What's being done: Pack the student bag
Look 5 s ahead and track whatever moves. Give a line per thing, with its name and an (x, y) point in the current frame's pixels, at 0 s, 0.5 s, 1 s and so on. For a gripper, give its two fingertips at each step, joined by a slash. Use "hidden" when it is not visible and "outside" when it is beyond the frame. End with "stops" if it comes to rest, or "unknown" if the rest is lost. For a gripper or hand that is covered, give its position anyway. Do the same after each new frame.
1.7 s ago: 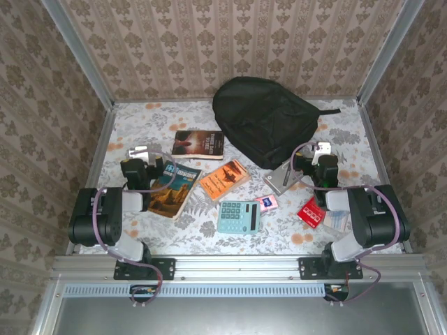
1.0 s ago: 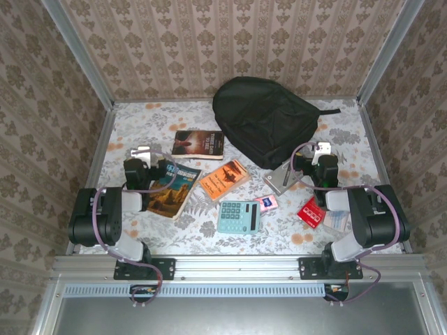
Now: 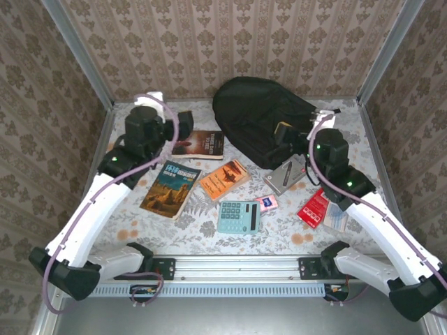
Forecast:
black backpack: (264, 120) (264, 120) (263, 119) (257, 114) (251, 109) (243, 117) (236, 127) (236, 127) (236, 126) (235, 123) (228, 119)
robot's left gripper: (156, 115)/(186, 114) (146, 156)/(172, 148) (147, 162)/(171, 153) (145, 162)/(170, 153) (145, 162)/(170, 153) (145, 163)/(170, 154) (146, 160)/(168, 148) (168, 133)/(186, 126) (185, 131)/(185, 131) (186, 124)/(186, 123) (195, 137)/(195, 137)
robot's right gripper: (283, 124)/(311, 127) (255, 144)/(279, 151) (270, 144)/(285, 156) (272, 145)/(273, 145) (271, 119)/(272, 119) (259, 129)/(260, 129) (274, 119)/(292, 121) (262, 137)/(279, 142) (256, 155)/(267, 159) (254, 155)/(260, 157) (258, 126)/(271, 131)

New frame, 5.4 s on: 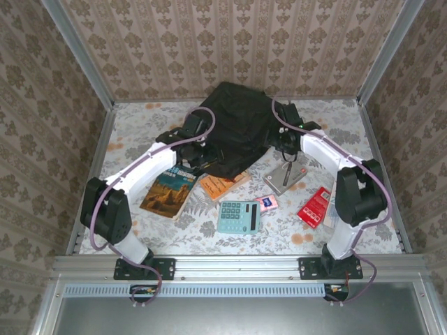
black backpack: (236, 129) (235, 130) (234, 129) (232, 128) (231, 127) (232, 126) (231, 126) (229, 127) (224, 131) stops
robot's left gripper: (210, 162)/(219, 159) (211, 133)/(226, 127) (222, 143)/(237, 137) (224, 146)/(239, 140) (230, 150)/(242, 144) (240, 140)/(247, 136) (236, 140)/(245, 134) (238, 136)/(246, 130) (233, 126)/(242, 120) (238, 133)/(248, 128) (241, 137)/(249, 133)
robot's right gripper: (268, 142)/(283, 147) (266, 137)/(277, 145) (255, 143)/(262, 151) (253, 147)/(254, 147) (251, 141)/(251, 142) (250, 138)/(250, 138) (249, 138)/(250, 138) (249, 138)/(249, 138) (245, 141)/(245, 142) stops

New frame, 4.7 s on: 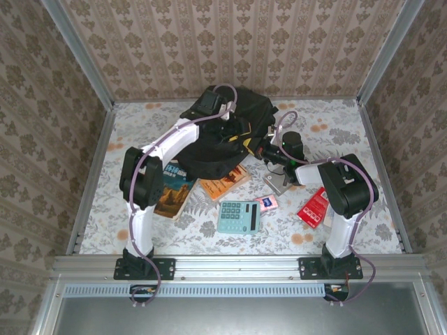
black backpack: (224, 132) (224, 132) (224, 133) (224, 133) (224, 133) (235, 126) (238, 125) (240, 124) (242, 124) (248, 124) (253, 124)
robot's left gripper: (240, 136)/(249, 132) (242, 139)/(248, 137) (241, 140)/(241, 140) (236, 141)/(236, 141) (223, 150)/(223, 150) (210, 149)/(211, 149) (220, 139)/(220, 139) (228, 142)/(228, 142) (231, 143)/(231, 143) (226, 142)/(226, 142) (218, 143)/(218, 143)
robot's right gripper: (244, 143)/(244, 144) (244, 144)/(244, 145) (243, 145)/(243, 145) (243, 145)/(244, 145) (245, 148)/(246, 148) (257, 142)/(257, 143) (260, 136)/(269, 145) (238, 147)/(245, 156) (243, 151)/(243, 151) (256, 151)/(256, 151) (270, 152)/(270, 152)

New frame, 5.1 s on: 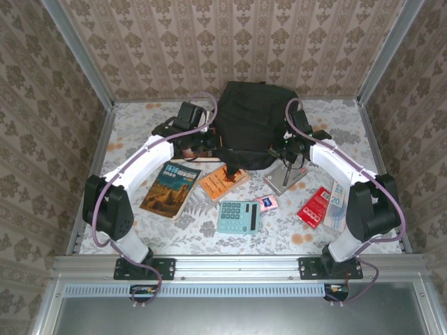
black backpack: (254, 124) (258, 122) (261, 122) (264, 123) (266, 123) (266, 125) (265, 126) (264, 128) (264, 131) (261, 135) (258, 137)
robot's left gripper: (218, 143)/(218, 143) (224, 147)/(224, 147) (234, 142)/(234, 142) (253, 137)/(253, 137) (254, 138)/(254, 138) (241, 137)/(241, 137) (223, 136)/(223, 136) (220, 121)/(220, 121) (214, 118)/(221, 116) (222, 124)/(238, 124) (224, 145)/(237, 143)
robot's right gripper: (272, 151)/(272, 151) (280, 144)/(280, 144) (289, 140)/(297, 145) (270, 145)/(278, 160) (265, 141)/(270, 154) (268, 152)/(268, 153) (269, 159)/(269, 159) (271, 161)/(271, 161) (267, 158)/(268, 158) (265, 168)/(266, 168) (264, 168)/(265, 169)

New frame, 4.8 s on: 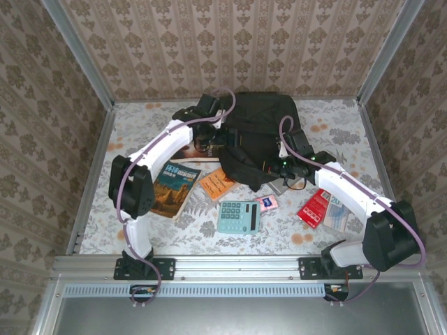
black backpack: (259, 137) (256, 136) (214, 111) (204, 125) (208, 138) stops
robot's left gripper: (216, 145)/(236, 144) (229, 141)/(229, 141) (200, 123)/(200, 123) (182, 144)/(194, 140) (186, 148)/(200, 145) (200, 142)/(215, 141) (215, 133)/(232, 134) (234, 150)/(248, 150) (223, 151)/(235, 148) (228, 149)/(241, 146) (234, 143)/(234, 143)
robot's right gripper: (265, 168)/(266, 168) (262, 165)/(262, 165) (239, 136)/(239, 136) (230, 138)/(231, 138) (239, 159)/(251, 159) (246, 150)/(252, 153) (250, 151)/(250, 152) (247, 146)/(247, 147) (245, 144)/(245, 144) (243, 143)/(243, 144) (243, 147)/(243, 147)

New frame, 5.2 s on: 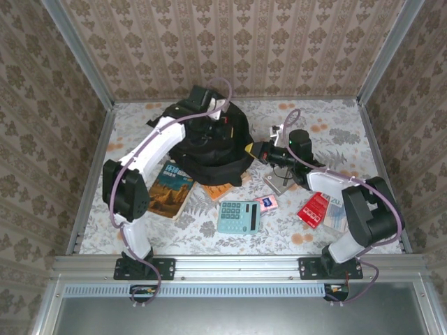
black backpack: (207, 138) (210, 138) (210, 138) (210, 139) (210, 140) (210, 140) (210, 140) (206, 135) (203, 133) (196, 134) (189, 134)
robot's left gripper: (231, 135)/(231, 135) (226, 119)/(226, 119) (227, 120)/(227, 120) (218, 125)/(232, 123) (214, 116)/(233, 115) (220, 120)/(231, 120) (224, 120)/(225, 120) (208, 103)/(208, 103) (195, 100)/(196, 100) (189, 96)/(189, 96) (175, 95)/(175, 95)
robot's right gripper: (246, 149)/(246, 149) (253, 144)/(263, 148) (241, 140)/(242, 140) (228, 132)/(228, 132) (222, 124)/(222, 124) (222, 126)/(222, 126) (224, 129)/(224, 130) (238, 135)/(245, 140) (236, 151)/(255, 160) (229, 139)/(237, 143) (223, 123)/(240, 129)

